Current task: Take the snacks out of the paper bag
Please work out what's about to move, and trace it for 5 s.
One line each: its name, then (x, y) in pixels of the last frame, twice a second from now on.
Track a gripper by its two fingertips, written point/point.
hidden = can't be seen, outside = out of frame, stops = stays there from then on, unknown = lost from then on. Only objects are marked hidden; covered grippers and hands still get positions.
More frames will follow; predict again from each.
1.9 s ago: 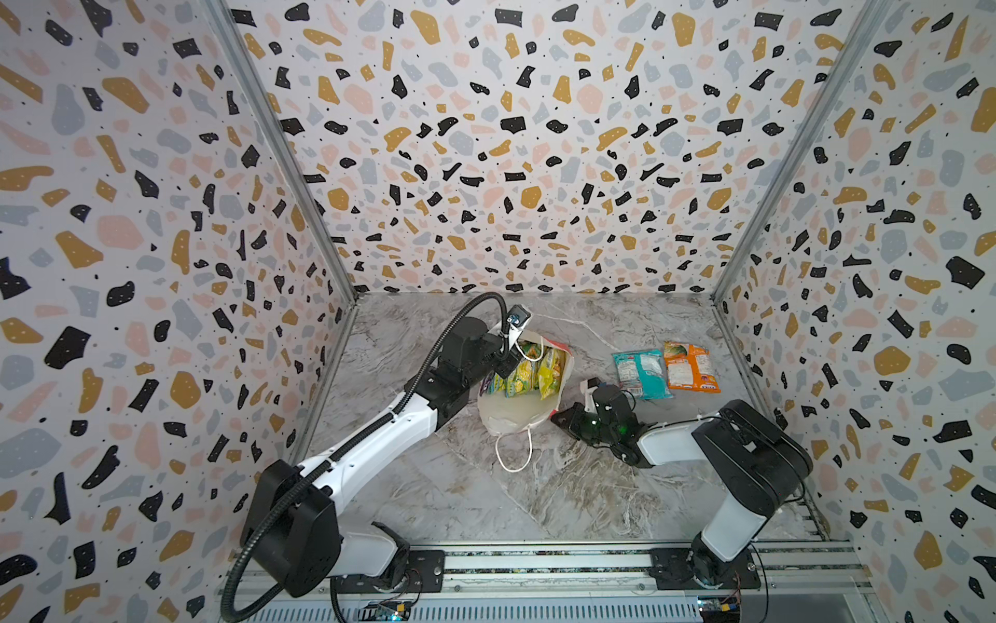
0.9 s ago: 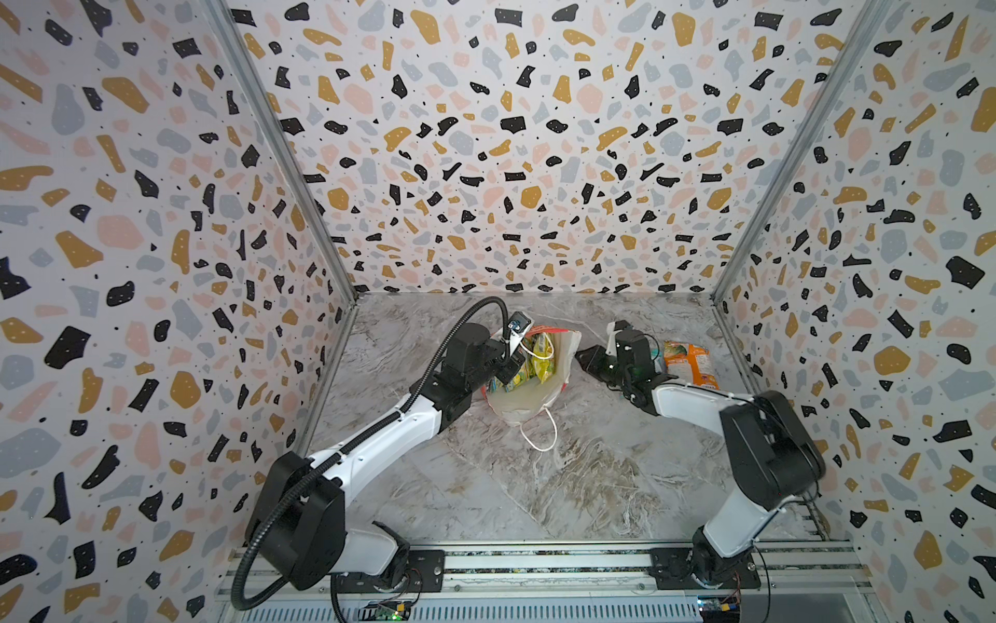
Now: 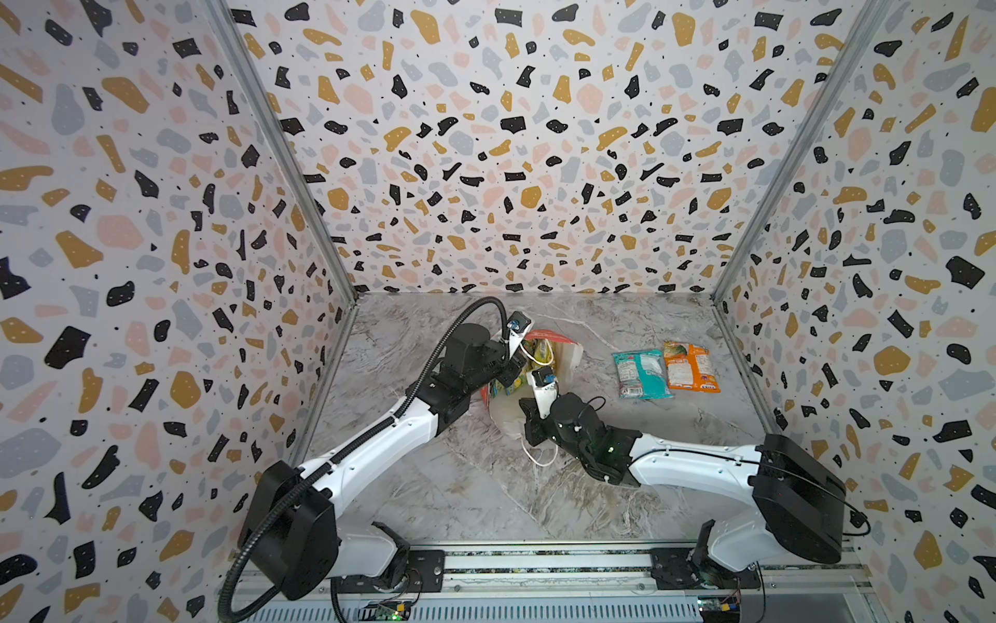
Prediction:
yellow snack packet: (543, 357) (540, 358) (535, 360) (535, 360) (536, 362) (538, 371) (549, 379) (584, 368) (610, 354) hidden hidden
robot's right gripper: (520, 402)/(522, 401) (518, 387)/(529, 384) (525, 372)/(549, 367) (534, 361)/(544, 360) (539, 365)/(539, 365) (537, 378)/(538, 378) (552, 392)/(552, 392) (589, 392)/(589, 392) (635, 367)/(635, 367) (691, 408)/(691, 408) (693, 417)/(694, 417)

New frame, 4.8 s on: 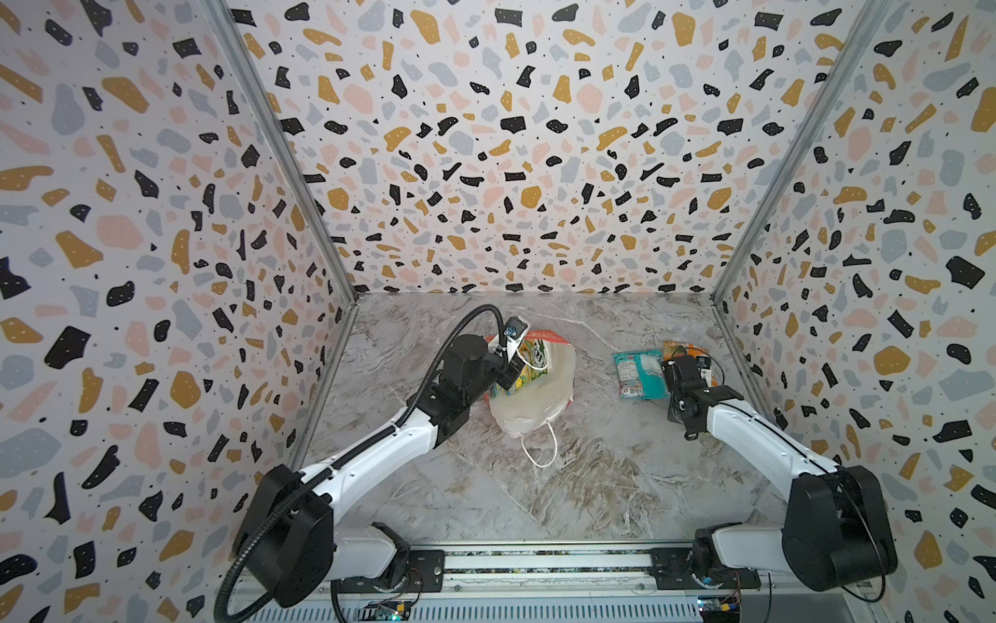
robot's right gripper: (699, 412)/(699, 412) (683, 425)/(696, 427) (687, 414)/(707, 423) (710, 403)/(727, 417) (704, 419)/(720, 432) (701, 413)/(715, 426) (699, 406)/(713, 419) (708, 367)/(722, 381) (579, 392)/(580, 392) (519, 404)/(519, 404) (518, 395)/(518, 395)

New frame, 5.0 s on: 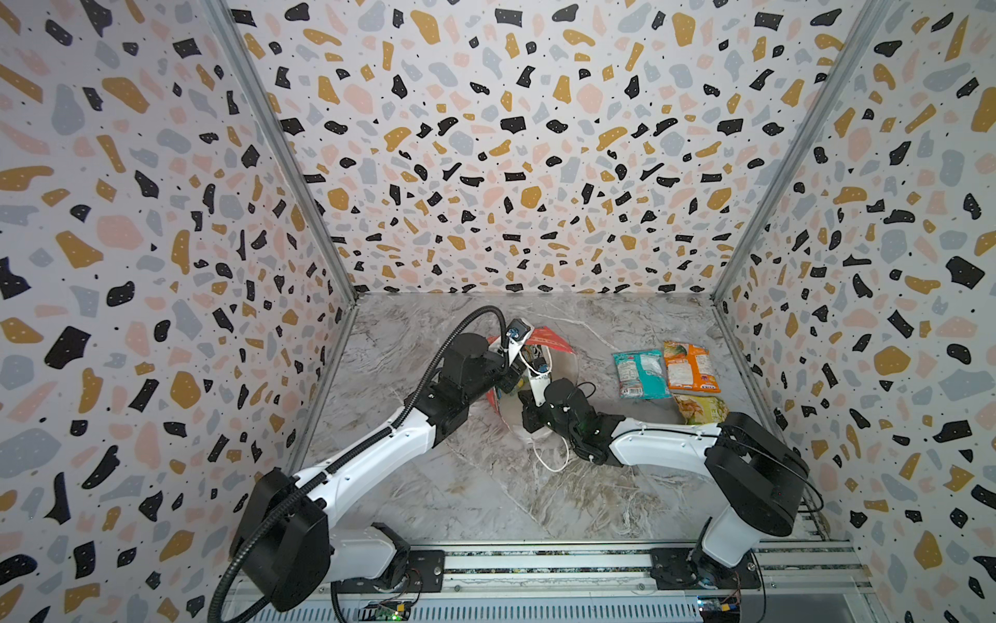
green and yellow candy packet: (529, 364) (529, 364) (529, 364) (529, 364) (529, 365) (524, 378) (523, 392) (532, 390) (558, 385) (596, 374) (620, 370)
robot's right gripper: (518, 395)/(518, 395) (505, 393)/(508, 392) (501, 384)/(510, 381) (508, 378)/(510, 378) (512, 382)/(512, 382) (511, 396)/(511, 396) (517, 404)/(517, 404) (527, 401)/(527, 401) (557, 406)/(557, 405) (595, 375)/(595, 375) (615, 378)/(616, 378)

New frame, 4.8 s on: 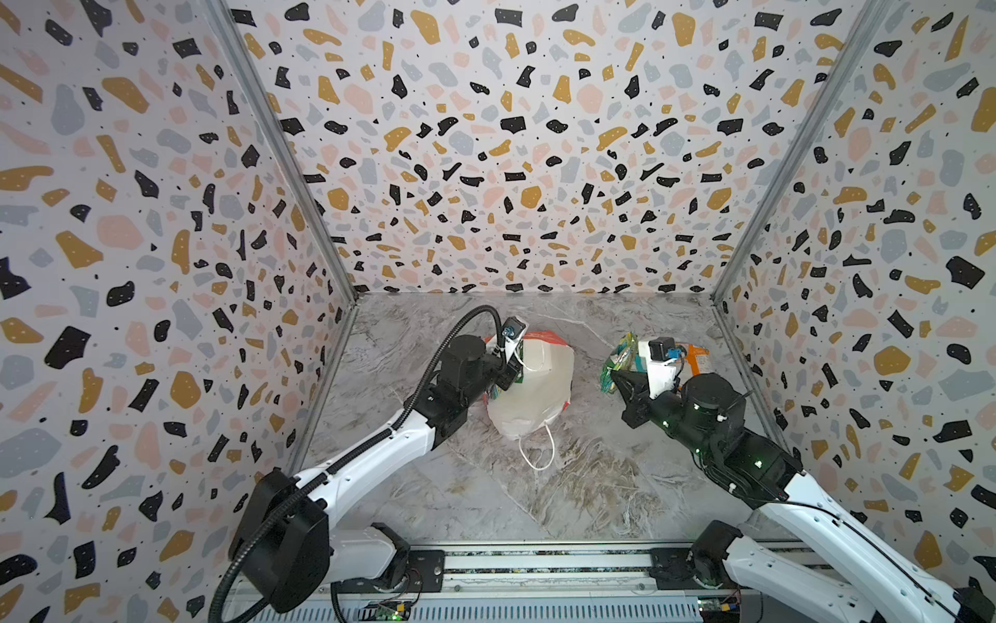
green and yellow candy packet: (619, 363) (621, 377) (622, 391) (625, 403) (630, 413) (632, 417) (643, 433) (643, 430) (644, 426) stops
robot's right gripper: (612, 372)/(613, 372) (612, 406)/(612, 405) (613, 414)/(613, 414) (600, 416)/(600, 416) (612, 420)/(612, 420) (601, 427)/(602, 427) (614, 433)/(615, 433) (616, 430)/(616, 430) (620, 431)/(621, 431) (620, 428)/(630, 429) (616, 389)/(643, 390)

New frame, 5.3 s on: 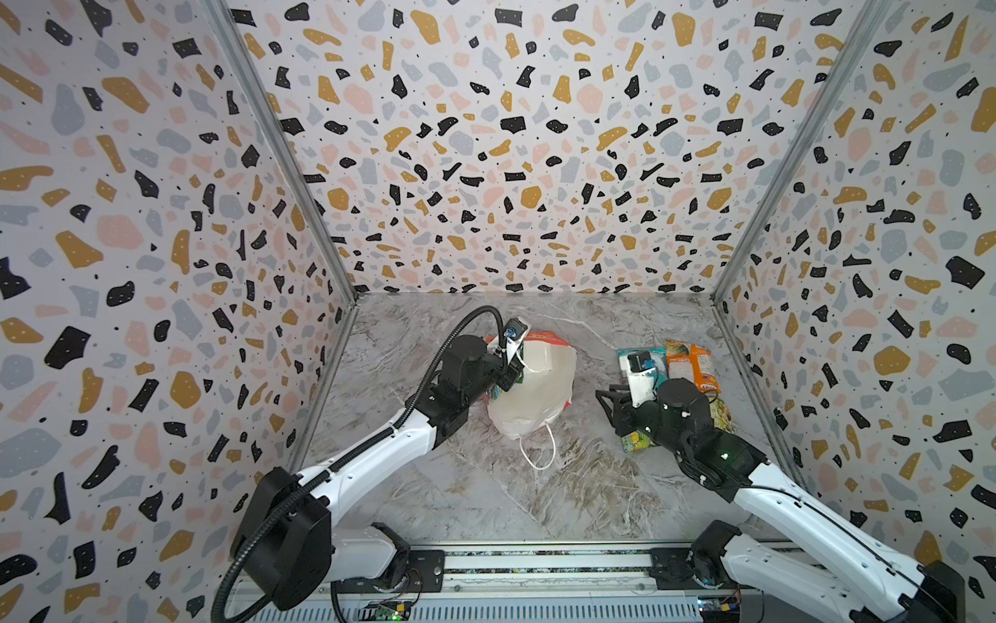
green and yellow candy packet: (506, 374) (506, 374) (504, 375) (503, 378) (503, 378) (503, 378) hidden hidden hidden (515, 381) (520, 392)
robot's right gripper: (595, 394)/(608, 389) (539, 403)/(539, 403) (519, 409)/(519, 409) (519, 399)/(519, 398) (505, 402)/(513, 398) (499, 392)/(512, 389) (493, 388)/(510, 385) (493, 389)/(504, 389) (502, 388)/(502, 388) (509, 396)/(510, 396) (509, 408)/(509, 408)

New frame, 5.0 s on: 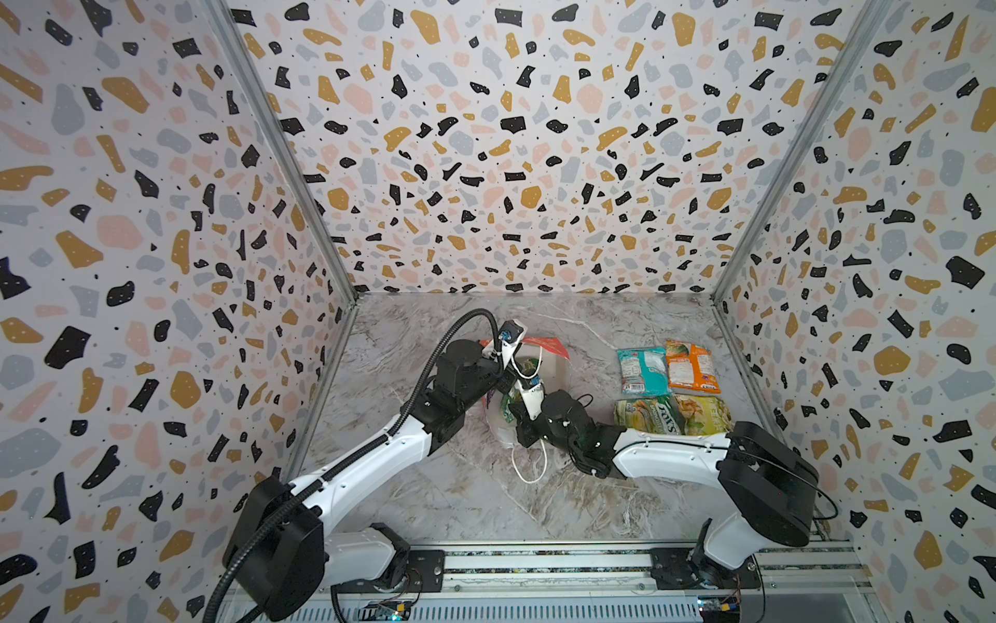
green and yellow candy packet: (520, 391) (526, 400) (534, 413) (566, 402) (589, 388) (602, 374) (600, 380) (598, 381) (597, 374) (595, 366) (593, 366)
robot's right gripper: (509, 407)/(509, 407) (513, 411)/(513, 411) (529, 408)/(529, 408) (564, 396)/(564, 396) (610, 345)/(611, 345) (602, 351)/(602, 351) (593, 366)/(593, 366) (588, 366)/(589, 366) (591, 353)/(596, 354) (591, 334)/(600, 335) (545, 409)/(548, 405)

